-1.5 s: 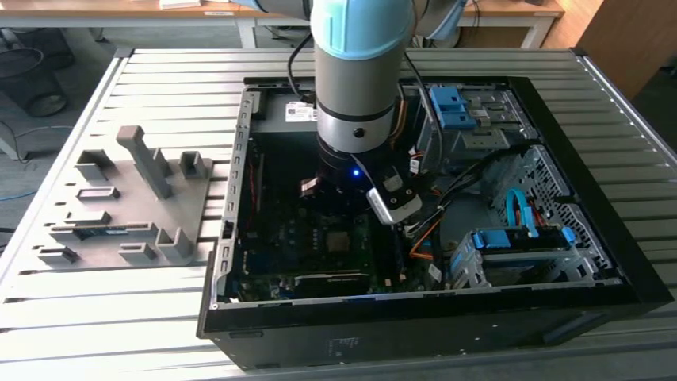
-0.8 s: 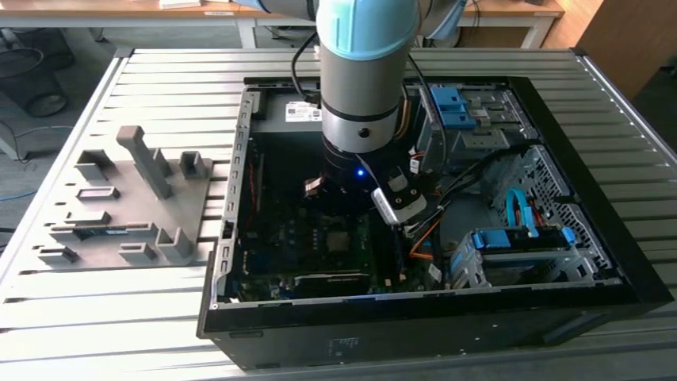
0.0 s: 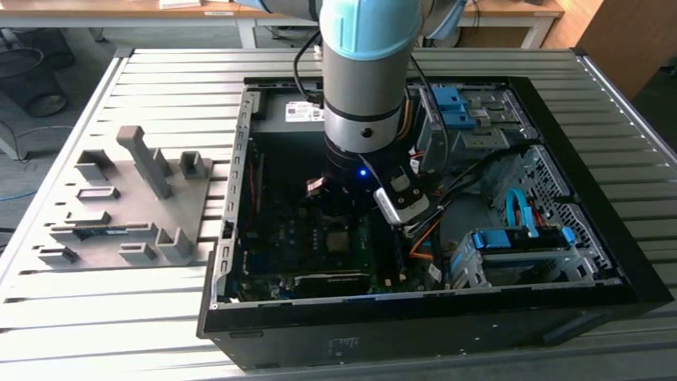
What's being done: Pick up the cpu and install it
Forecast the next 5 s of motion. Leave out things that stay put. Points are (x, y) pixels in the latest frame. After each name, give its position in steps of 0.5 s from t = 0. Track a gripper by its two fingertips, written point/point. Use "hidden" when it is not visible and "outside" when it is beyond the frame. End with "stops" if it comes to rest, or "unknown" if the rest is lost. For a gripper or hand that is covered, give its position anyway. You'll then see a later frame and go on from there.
gripper: (356, 226)/(356, 226) (357, 226)/(357, 226) (357, 226)/(357, 226) (358, 226)/(357, 226) (359, 226)/(359, 226) (363, 225)/(363, 225) (364, 219)/(364, 219) (368, 218)/(368, 218) (370, 213)/(370, 213) (372, 206)/(371, 206) (372, 206)/(372, 206)

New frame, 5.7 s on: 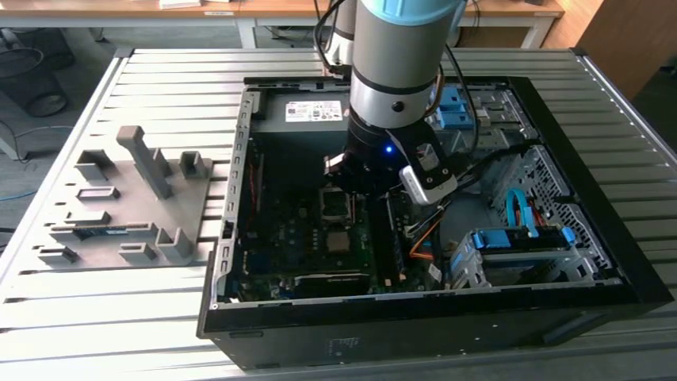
gripper: (372, 205)/(372, 205) (372, 205)/(371, 205) (371, 199)/(371, 199) (370, 192)/(369, 192) (369, 192)/(369, 192) (369, 192)/(369, 192) (369, 190)/(369, 190) (368, 184)/(368, 184) (366, 187)/(366, 187) (365, 189)/(365, 189) (372, 191)/(372, 191)

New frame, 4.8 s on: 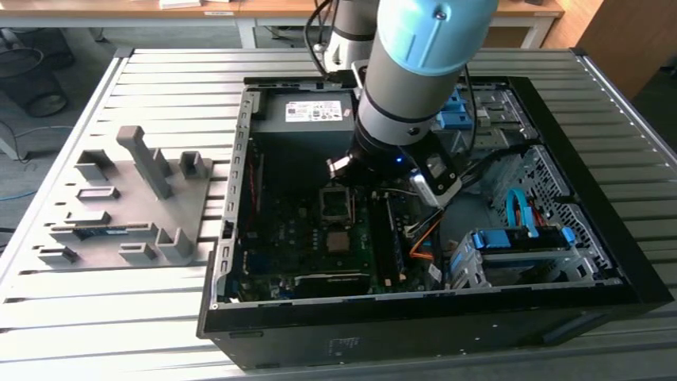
gripper: (369, 190)/(369, 190) (374, 192)/(373, 192) (371, 193)/(371, 193) (370, 196)/(370, 196) (371, 201)/(371, 201) stops

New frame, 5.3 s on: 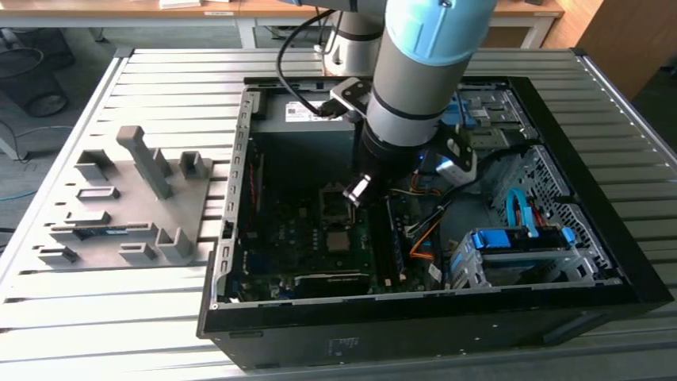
gripper: (374, 206)/(374, 206) (382, 206)/(382, 206) (388, 206)/(388, 206) (390, 206)/(390, 206) (389, 202)/(389, 202) (388, 199)/(388, 199) (381, 200)/(381, 200) (378, 200)/(378, 200) (372, 198)/(372, 198) stops

